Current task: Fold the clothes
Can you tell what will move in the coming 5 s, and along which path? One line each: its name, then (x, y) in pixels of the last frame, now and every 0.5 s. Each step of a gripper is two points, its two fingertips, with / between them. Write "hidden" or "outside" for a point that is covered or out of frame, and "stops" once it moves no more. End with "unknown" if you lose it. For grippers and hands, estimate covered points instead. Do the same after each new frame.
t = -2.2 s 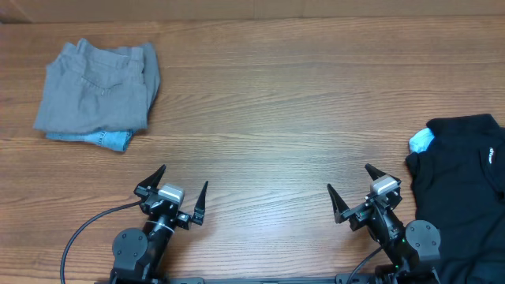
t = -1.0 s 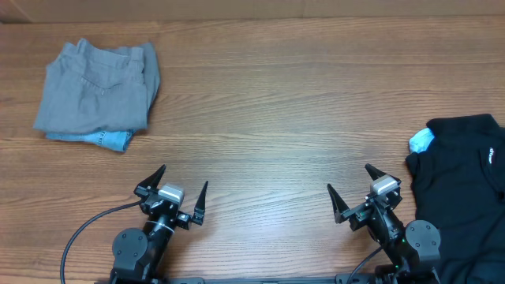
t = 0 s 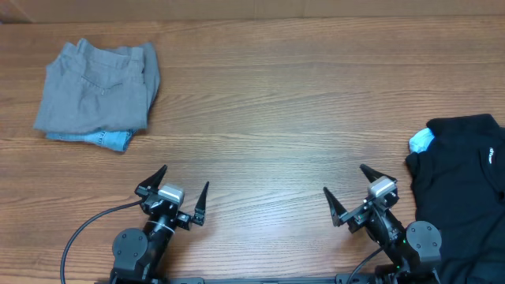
black t-shirt: (463, 199) (463, 199) (463, 199) (463, 199) (463, 199) (462, 196) (422, 175) (397, 172) (372, 168) (367, 170) (327, 173)
light blue t-shirt: (467, 201) (467, 201) (467, 201) (467, 201) (467, 201) (466, 200) (456, 199) (453, 198) stops
robot's left gripper: (167, 167)/(206, 181) (164, 162)/(206, 181) (152, 131)/(198, 140) (166, 123)/(208, 131) (167, 114)/(209, 123) (168, 112)/(210, 121) (168, 112)/(210, 121) (170, 113)/(211, 121) (239, 110)/(268, 123) (269, 123)/(278, 126) (191, 128)/(191, 128)
robot's right gripper: (324, 190)/(359, 167) (328, 192)/(362, 166) (336, 148)/(374, 145) (416, 100)/(445, 129) (439, 117)/(454, 143) (434, 124)/(434, 125) (350, 82)/(350, 82) (268, 91)/(287, 96) (359, 93)/(375, 109) (358, 107)/(375, 123) (361, 115)/(381, 130)

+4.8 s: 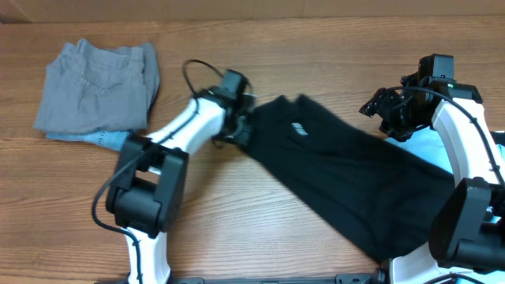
black t-shirt: (357, 174) (280, 171) (280, 171) (280, 171) (272, 163) (267, 155) (267, 154) (274, 147) (283, 138) (282, 139) (280, 129)
robot's left gripper: (242, 137)/(242, 137) (139, 109)/(161, 106) (215, 103)/(239, 108) (243, 128)/(244, 129) (238, 45)/(239, 46) (234, 52)/(239, 54) (231, 58)/(238, 61) (229, 62)/(238, 66) (218, 65)/(241, 75) (238, 70)/(259, 78) (215, 39)/(215, 39)
robot's right gripper: (361, 112)/(380, 128) (363, 122)/(386, 137) (364, 122)/(387, 138) (361, 131)/(384, 147) (364, 136)/(387, 151) (336, 150)/(347, 155) (336, 148)/(338, 149) (380, 80)/(380, 80) (423, 82)/(430, 89) (379, 112)/(398, 134) (360, 132)/(381, 150)

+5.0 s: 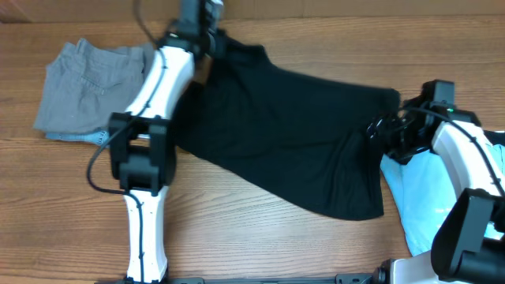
black t-shirt: (280, 129) (262, 119) (259, 114) (259, 110) (260, 117) (260, 123) (253, 118) stops
robot's left gripper: (215, 39)/(215, 39) (174, 38)/(197, 34) (172, 73)/(195, 71) (194, 137)/(213, 136) (198, 154)/(215, 150) (190, 177)/(190, 177) (172, 108)/(182, 107) (204, 151)/(218, 153) (192, 175)/(192, 175) (195, 128)/(199, 129) (204, 156)/(213, 160)
robot's right gripper: (360, 132)/(381, 150) (354, 155)/(370, 166) (349, 167)/(349, 167) (377, 139)/(377, 139) (378, 142)/(378, 142) (377, 162)/(377, 162) (382, 142)/(382, 142) (384, 138)/(384, 138) stops

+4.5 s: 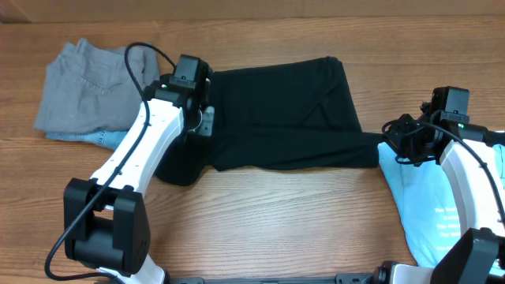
robot's left gripper: (195, 128)/(199, 129) (204, 156)/(213, 160) (193, 127)/(199, 130) (205, 153)/(219, 159) (188, 173)/(205, 178) (167, 151)/(167, 152) (175, 125)/(191, 129) (222, 157)/(236, 165) (212, 168)/(228, 178) (211, 165)/(223, 172) (224, 172)/(232, 177)
robot's right gripper: (386, 140)/(386, 140) (386, 139)/(386, 139) (391, 142)/(391, 143) (392, 142)/(392, 142) (392, 142)/(392, 142) (394, 148)/(394, 148) stops

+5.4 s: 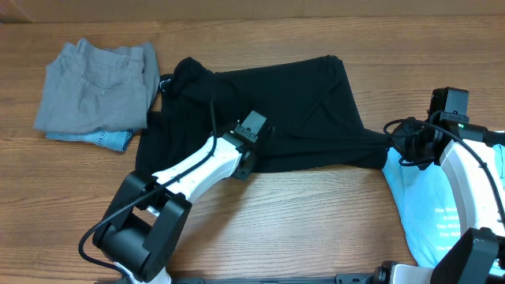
black t-shirt: (250, 120) (250, 120) (256, 130) (261, 140) (261, 157) stops
robot's left gripper: (223, 157)/(233, 163) (224, 167)/(225, 167) (207, 191)/(207, 191) (235, 217)/(235, 217) (211, 245)/(224, 249) (224, 192)/(239, 194) (229, 147)/(248, 152) (228, 149)/(246, 155) (220, 148)/(238, 153) stops
robot's right gripper: (396, 145)/(396, 146) (396, 145)/(396, 146) (395, 162)/(396, 162) (401, 193)/(401, 193) (393, 165)/(402, 172) (352, 109)/(357, 112) (339, 126)/(346, 129) (360, 123)/(361, 124) (358, 94)/(369, 99) (342, 90)/(349, 94) (356, 77)/(357, 77)

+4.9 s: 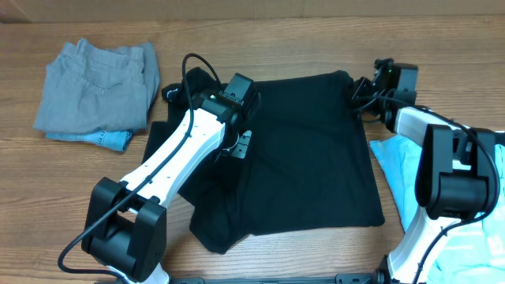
black t-shirt: (261, 157) (270, 154) (275, 152) (280, 151) (282, 146) (277, 138) (269, 132) (281, 134) (292, 136) stops
robot's left gripper: (219, 148)/(236, 152) (215, 147)/(231, 151) (200, 129)/(220, 129) (204, 112)/(226, 113) (228, 106)/(228, 107) (192, 67)/(192, 67) (182, 37)/(196, 36) (165, 36)/(183, 36) (165, 83)/(185, 83) (188, 141)/(194, 140) (161, 129)/(172, 126)
robot's right gripper: (347, 87)/(347, 87) (369, 82)/(375, 86) (366, 110)/(366, 110) (398, 109)/(410, 120) (403, 90)/(411, 98) (367, 110)/(379, 117) (370, 134)/(374, 136) (377, 149)/(377, 149) (397, 148)/(405, 157) (372, 130)/(381, 138) (332, 137)/(345, 142)

